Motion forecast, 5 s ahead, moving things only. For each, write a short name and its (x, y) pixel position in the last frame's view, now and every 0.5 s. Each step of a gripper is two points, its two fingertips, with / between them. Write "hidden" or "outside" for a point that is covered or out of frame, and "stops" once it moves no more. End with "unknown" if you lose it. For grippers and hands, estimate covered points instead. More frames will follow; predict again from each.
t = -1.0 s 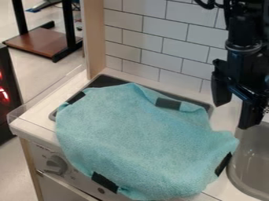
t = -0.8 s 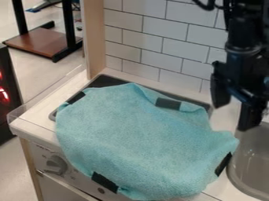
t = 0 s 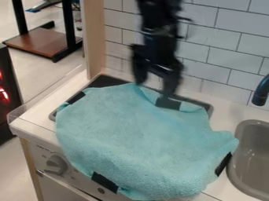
turquoise cloth: (142, 140) (142, 140) (142, 140) (140, 139) (138, 138) (141, 140) (148, 142) (154, 145) (158, 147) stops
black robot gripper: (139, 85)/(165, 101) (86, 83)/(112, 96) (58, 92)/(84, 103) (58, 98)/(76, 105) (58, 103)/(68, 107) (77, 104)/(84, 107) (109, 103)/(115, 106) (141, 103)/(147, 105) (162, 108)/(168, 111) (164, 116)/(173, 121) (162, 104)/(182, 116)

